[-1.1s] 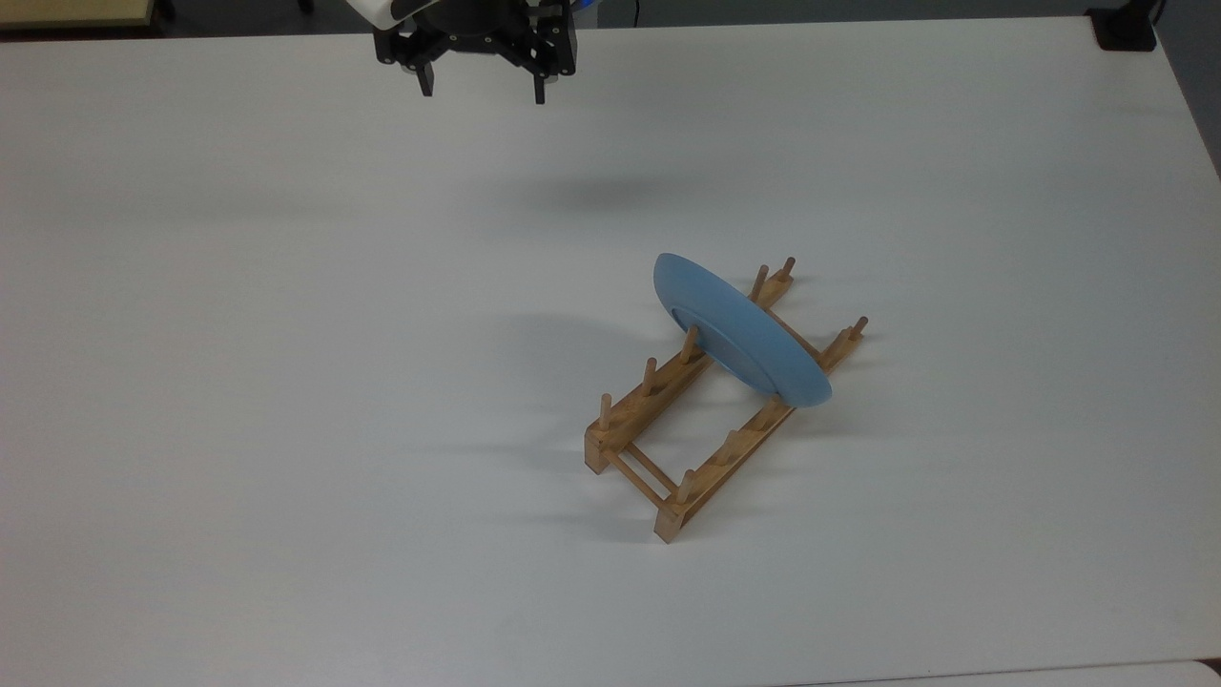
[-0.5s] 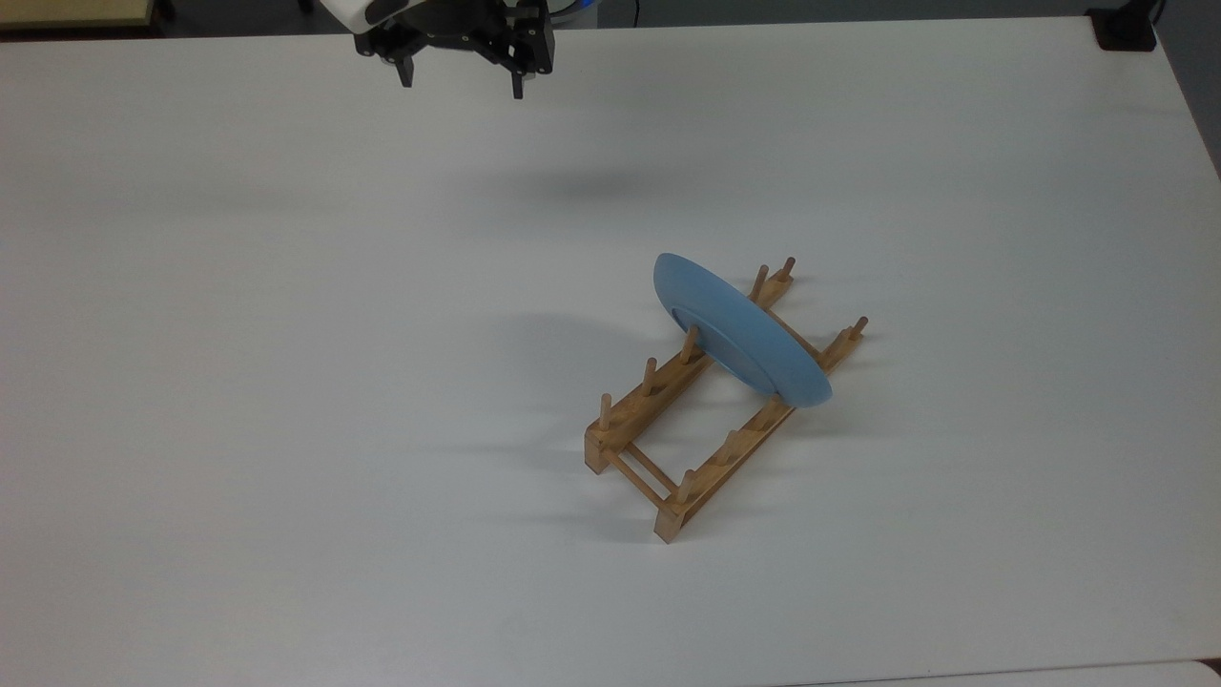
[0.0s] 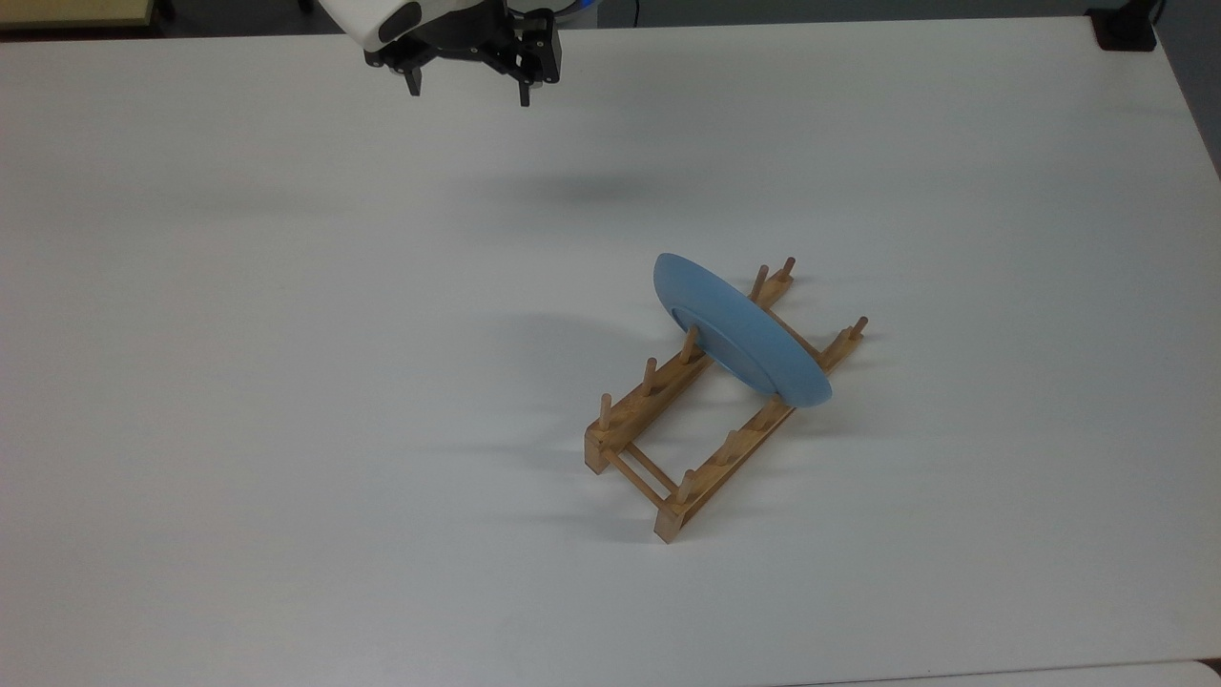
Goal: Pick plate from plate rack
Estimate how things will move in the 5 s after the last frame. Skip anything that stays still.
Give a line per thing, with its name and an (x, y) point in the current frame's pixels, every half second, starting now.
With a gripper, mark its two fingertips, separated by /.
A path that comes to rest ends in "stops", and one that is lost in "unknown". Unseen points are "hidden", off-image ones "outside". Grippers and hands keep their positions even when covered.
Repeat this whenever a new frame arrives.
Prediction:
blue plate: (742, 330) (742, 330) (742, 330) (742, 330) (744, 332) (744, 333) (746, 314) (685, 264) (549, 197) (501, 186) (470, 237)
gripper: (421, 89)/(521, 99) (394, 102)/(503, 108) (539, 146)/(633, 145) (643, 228)/(705, 226) (682, 293)/(715, 294) (694, 295)/(699, 295) (690, 268)/(696, 269) (638, 206)/(646, 207) (448, 156)/(455, 156) (409, 159)/(414, 158) (389, 236)/(393, 236)

